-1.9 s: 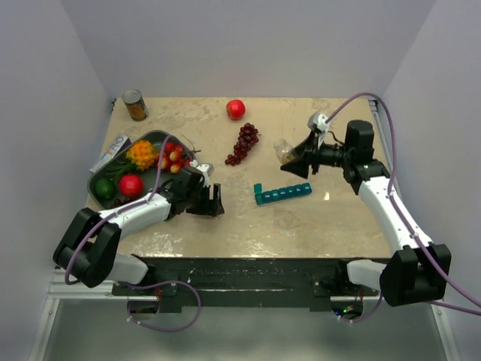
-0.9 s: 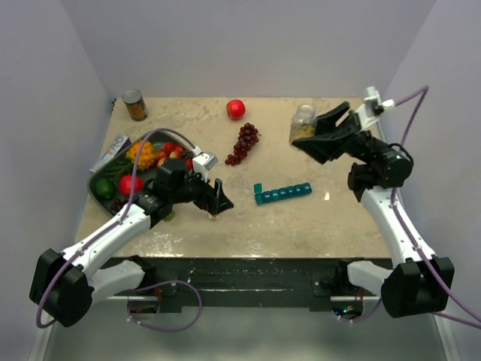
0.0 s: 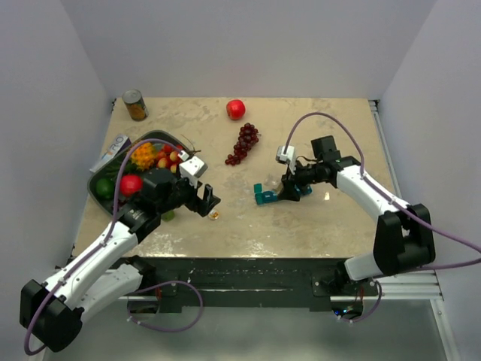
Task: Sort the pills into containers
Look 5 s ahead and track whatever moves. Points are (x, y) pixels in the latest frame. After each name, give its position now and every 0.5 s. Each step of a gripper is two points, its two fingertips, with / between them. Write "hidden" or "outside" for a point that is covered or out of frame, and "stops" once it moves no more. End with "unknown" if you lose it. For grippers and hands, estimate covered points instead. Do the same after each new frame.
clear pill bottle: (280, 188) (274, 194) (272, 195) stops

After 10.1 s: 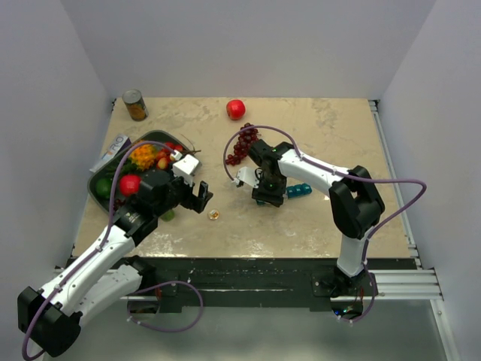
clear pill bottle: hidden hidden (268, 195) (269, 192) (272, 186) stops
robot's left gripper: (192, 180)/(212, 193) (192, 180)/(212, 193) (192, 180)/(211, 193) (195, 181)/(214, 195) (202, 194)/(219, 205) (200, 201)/(219, 207) (196, 205)/(217, 209) (197, 205)/(218, 210) (202, 204)/(221, 209) (207, 211)/(220, 215) (210, 211)/(220, 214)
robot's right gripper: (278, 204)/(280, 192) (278, 204)/(280, 192) (278, 204)/(280, 192) (274, 201)/(276, 188) (272, 195)/(272, 181) stops

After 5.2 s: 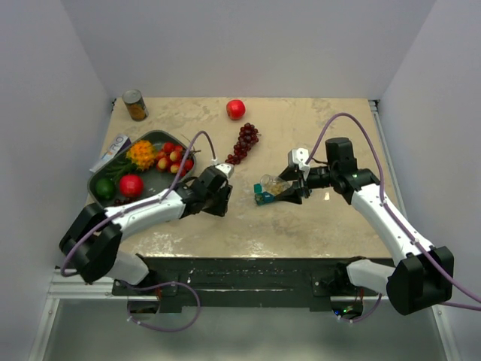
clear pill bottle: (274, 186) (275, 187) (275, 187) (272, 190) (267, 195) (265, 196) (265, 196) (266, 198) (267, 198) (266, 195) (265, 193)
small bottle cap: hidden (235, 200) (238, 199) (244, 195) (249, 192) (253, 192) (256, 193) (257, 195) (257, 195) (255, 191) (255, 188)
robot's left gripper: (216, 206)/(226, 209) (226, 194)/(234, 196) (235, 194)/(240, 196) (243, 191)/(248, 191) (247, 187)/(252, 187) (252, 190)/(256, 190) (253, 190)/(259, 190) (257, 192)/(263, 194) (256, 192)/(261, 196) (248, 198)/(256, 204) (236, 197)/(247, 211)
robot's right gripper: (274, 196)/(274, 181) (275, 197)/(276, 183) (276, 196)/(277, 182) (273, 200)/(274, 185) (267, 206)/(267, 191) (266, 206)/(266, 191) (267, 206)/(267, 192) (269, 209)/(270, 196) (269, 210)/(269, 197) (267, 205)/(267, 191) (267, 203)/(268, 189)

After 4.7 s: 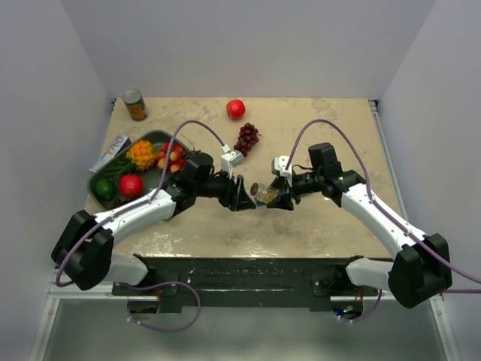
robot's left gripper: (247, 199)/(255, 206) (233, 188)/(246, 201) (247, 184)/(262, 188) (256, 187)/(263, 190) (256, 189)/(257, 211) (239, 178)/(246, 208) (231, 176)/(245, 188) (246, 183)/(261, 178) (251, 187)/(265, 184) (256, 188)/(265, 188) (261, 194)/(265, 201)

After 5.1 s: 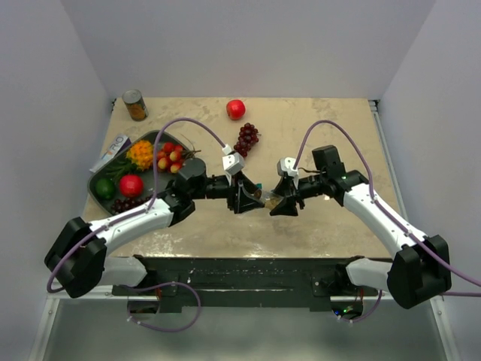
robot's left gripper: (261, 191)/(265, 204) (253, 179)/(259, 203) (247, 189)/(264, 194) (249, 189)/(265, 191) (257, 189)/(265, 191) (259, 192)/(263, 209) (247, 178)/(254, 206) (249, 180)/(262, 189) (258, 188)/(265, 192) (260, 191)/(261, 203) (265, 179)/(263, 211)

